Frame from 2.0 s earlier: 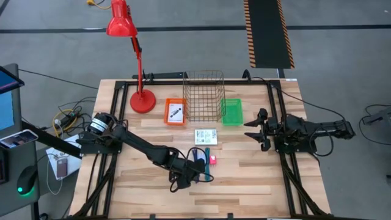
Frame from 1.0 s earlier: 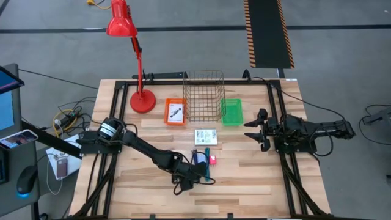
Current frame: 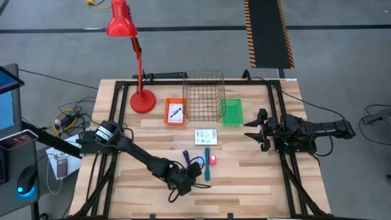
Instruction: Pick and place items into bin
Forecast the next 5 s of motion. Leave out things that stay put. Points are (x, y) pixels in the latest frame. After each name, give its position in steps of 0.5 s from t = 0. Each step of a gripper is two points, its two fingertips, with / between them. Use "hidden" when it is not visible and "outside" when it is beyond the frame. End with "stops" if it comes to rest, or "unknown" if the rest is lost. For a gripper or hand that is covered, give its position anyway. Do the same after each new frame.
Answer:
purple bundled cable: (189, 166) (187, 166) (189, 163) (192, 153) (198, 134) (204, 116) (203, 101) (203, 100) (203, 101) (205, 109) (212, 111)
robot's left gripper: (191, 178)/(190, 179) (191, 179)/(191, 179) (193, 173)/(193, 173) (195, 169)/(195, 169) (201, 149)/(201, 150) (212, 122)/(212, 122) (210, 99)/(210, 99) (211, 101)/(211, 101) (212, 100)/(212, 102) stops

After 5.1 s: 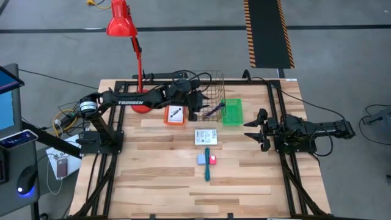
robot's left gripper: (209, 100)/(209, 105) (207, 120)/(205, 125) (203, 152)/(200, 156) (201, 163)/(198, 166) (205, 165)/(201, 169) (203, 177)/(199, 179) (199, 169)/(198, 174) (179, 156)/(179, 162) (169, 158)/(168, 164) (170, 159)/(169, 165) (169, 164)/(168, 169)

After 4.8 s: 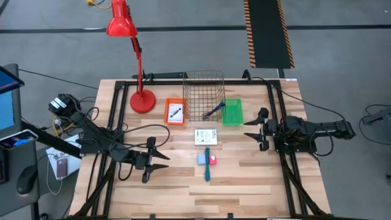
robot's left gripper: (170, 160)/(169, 166) (171, 161)/(170, 167) (172, 155)/(171, 161) (174, 148)/(174, 153) stops
robot's right gripper: (244, 133)/(244, 124) (251, 126)/(248, 120) (261, 118)/(257, 112) (258, 118)/(255, 112) (264, 109)/(262, 102) (240, 119)/(239, 110) (221, 140)/(219, 131) (212, 152)/(214, 145) (213, 163)/(216, 159) (212, 174)/(217, 171) (206, 178)/(212, 175)

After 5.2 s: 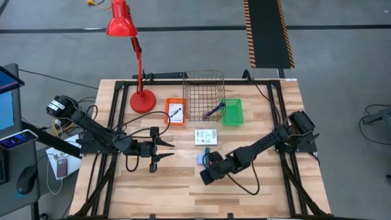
teal bundled cable: (207, 164) (207, 164) (207, 164) (206, 164) (202, 164) (200, 158) (199, 133) (204, 101) (211, 86) (210, 88) (206, 100)
light blue charger: (201, 159) (201, 159) (200, 159) (198, 160) (189, 164) stops
robot's right gripper: (205, 178)/(211, 175) (206, 174)/(212, 171) (203, 177)/(209, 175) (206, 176)/(209, 175) (207, 176)/(208, 176) (203, 172)/(203, 172) (203, 144)/(203, 144) (208, 109)/(208, 109) (216, 94)/(216, 94) (215, 93)/(215, 93) (213, 96)/(215, 95)

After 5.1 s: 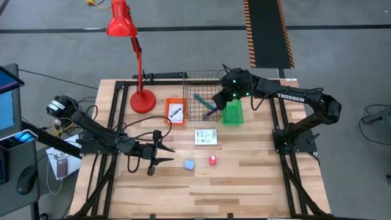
pink charger: (213, 160) (213, 160) (213, 160) (213, 160) (213, 160) (213, 160) (213, 160) (213, 160) (213, 160) (213, 159) (216, 147)
robot's right gripper: (212, 99)/(213, 97) (212, 128)/(212, 126) (215, 150)/(215, 147) (216, 155)/(215, 151) (216, 158)/(215, 149) (215, 160)/(213, 151) (211, 164)/(209, 155) (213, 164)/(211, 156) (213, 163)/(212, 156) (213, 162)/(212, 156) (217, 149)/(216, 143)

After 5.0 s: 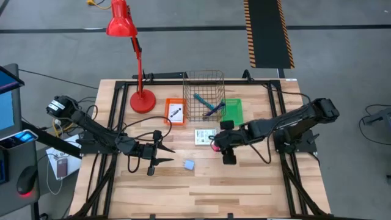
pink charger: (216, 147) hidden hidden hidden hidden hidden hidden (235, 107) hidden hidden (235, 107)
robot's right gripper: (217, 149)/(216, 143) (227, 125)/(228, 118) (235, 110)/(236, 104) (235, 108)/(237, 102) (234, 107)/(236, 101) (232, 109)/(234, 102) (231, 109)/(233, 102) (232, 110)/(235, 103) (235, 120)/(236, 112) (236, 135)/(236, 126) (234, 133)/(234, 125)

